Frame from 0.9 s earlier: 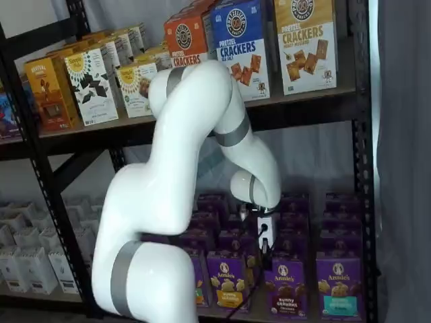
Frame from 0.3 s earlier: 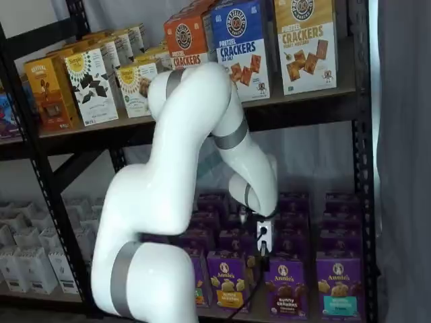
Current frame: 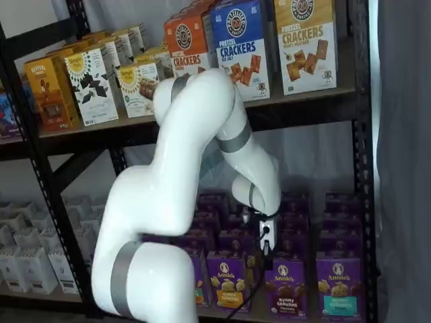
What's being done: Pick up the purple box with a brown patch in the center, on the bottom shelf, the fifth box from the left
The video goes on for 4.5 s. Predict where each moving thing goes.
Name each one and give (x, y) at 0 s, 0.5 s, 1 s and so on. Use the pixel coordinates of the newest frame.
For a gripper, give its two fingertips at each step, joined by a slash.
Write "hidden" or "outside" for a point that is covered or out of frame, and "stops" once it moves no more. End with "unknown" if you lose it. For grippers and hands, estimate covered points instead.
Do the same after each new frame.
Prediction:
purple Annie's chocolate Bunny Grahams box: (286, 287) (286, 287) (286, 287) (286, 287) (286, 287) (286, 287) (287, 288) (286, 287) (284, 291) (276, 297)
gripper: (268, 267)/(271, 244) (274, 272)/(277, 251) (277, 275)/(280, 255) (277, 276)/(279, 258) (277, 276)/(279, 259) (277, 274)/(278, 260) (277, 274)/(278, 264) (277, 273)/(277, 265) (275, 276)/(276, 268) (267, 280)/(268, 272)

